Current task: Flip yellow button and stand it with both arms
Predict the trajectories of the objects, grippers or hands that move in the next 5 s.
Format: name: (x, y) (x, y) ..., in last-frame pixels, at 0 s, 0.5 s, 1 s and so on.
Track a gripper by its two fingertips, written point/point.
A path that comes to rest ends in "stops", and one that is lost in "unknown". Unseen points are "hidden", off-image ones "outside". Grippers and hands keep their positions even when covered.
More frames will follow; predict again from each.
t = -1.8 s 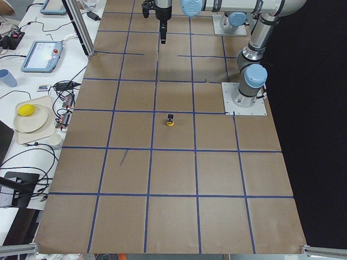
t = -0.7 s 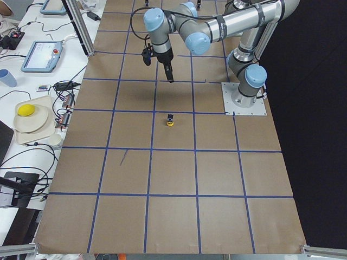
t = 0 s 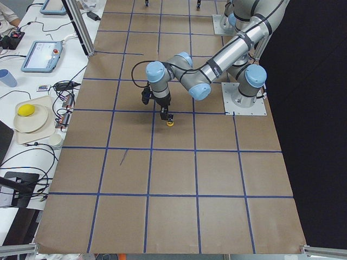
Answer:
yellow push button with black body: (170, 120) (170, 120) (170, 120) (168, 91) (166, 60) (164, 32) (165, 15) hidden hidden hidden hidden
robot's left gripper: (168, 120)/(169, 106) (172, 124)/(173, 112) (172, 122)/(173, 116) (169, 110)/(170, 104) (167, 73)/(168, 67) (166, 38)/(166, 32) (166, 28)/(165, 22) (166, 5)/outside outside stops

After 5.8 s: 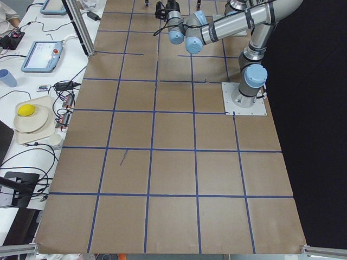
robot's left gripper: outside outside outside outside outside outside outside (172, 2)/outside (176, 28)/(174, 13) (173, 42)/(173, 31) (169, 43)/(169, 32)

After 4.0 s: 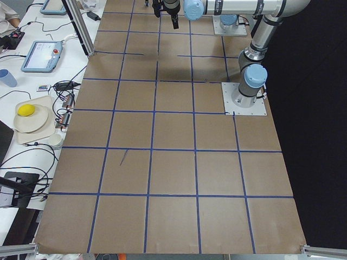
robot's left gripper: (176, 28)/(174, 13) (173, 42)/(173, 31) (169, 43)/(169, 32) stops
robot's right gripper: outside outside outside outside (169, 1)/outside (170, 1)/outside outside outside outside outside outside

